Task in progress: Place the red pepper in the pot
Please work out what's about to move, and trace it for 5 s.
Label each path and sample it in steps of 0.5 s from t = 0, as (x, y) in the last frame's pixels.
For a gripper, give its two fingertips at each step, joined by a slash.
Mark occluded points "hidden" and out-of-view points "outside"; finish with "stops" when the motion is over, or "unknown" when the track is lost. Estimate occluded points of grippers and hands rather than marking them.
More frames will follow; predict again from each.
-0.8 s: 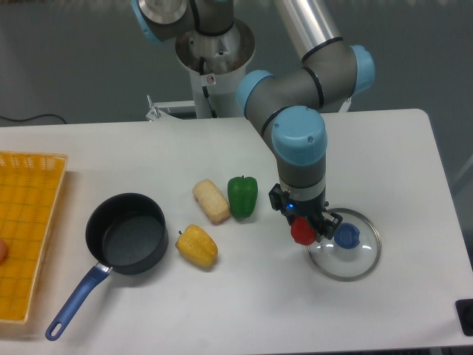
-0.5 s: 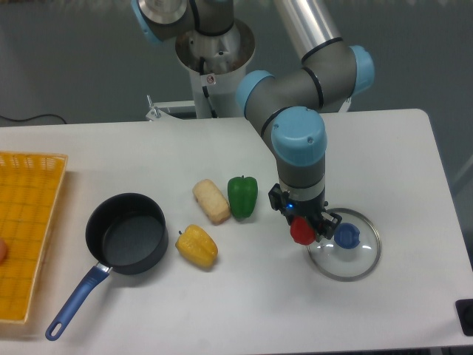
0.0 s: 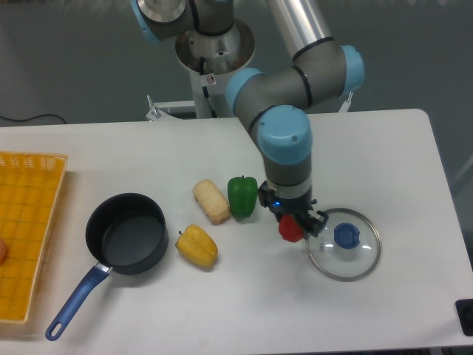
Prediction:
red pepper: (293, 226) (243, 223) (194, 220) (151, 218) (131, 219) (125, 222) (129, 227) (131, 231) stops
gripper: (309, 234)/(285, 220) (268, 225)/(245, 210) (203, 227)/(181, 214) (158, 226)/(137, 213) (134, 227)/(112, 215) (135, 232)/(114, 220) (138, 235)/(117, 224) (140, 240)/(118, 229) (140, 240)/(118, 229) (140, 240)/(119, 229) (144, 241)/(123, 230)

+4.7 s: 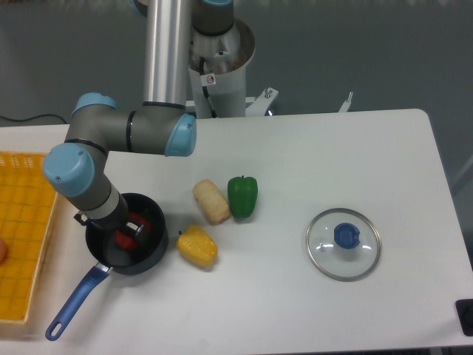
red pepper: (132, 231) (135, 233) (137, 234) (140, 235) (141, 236) (143, 237) (147, 237) stops
gripper: (141, 241)/(119, 229) (145, 241)/(123, 230) (149, 243)/(128, 232) (151, 244)/(129, 233) (152, 245)/(130, 233) (152, 245)/(128, 233) (152, 245)/(127, 232) (152, 245)/(121, 229) (150, 240)/(117, 224) (172, 234)/(135, 221) (214, 237)/(175, 223)

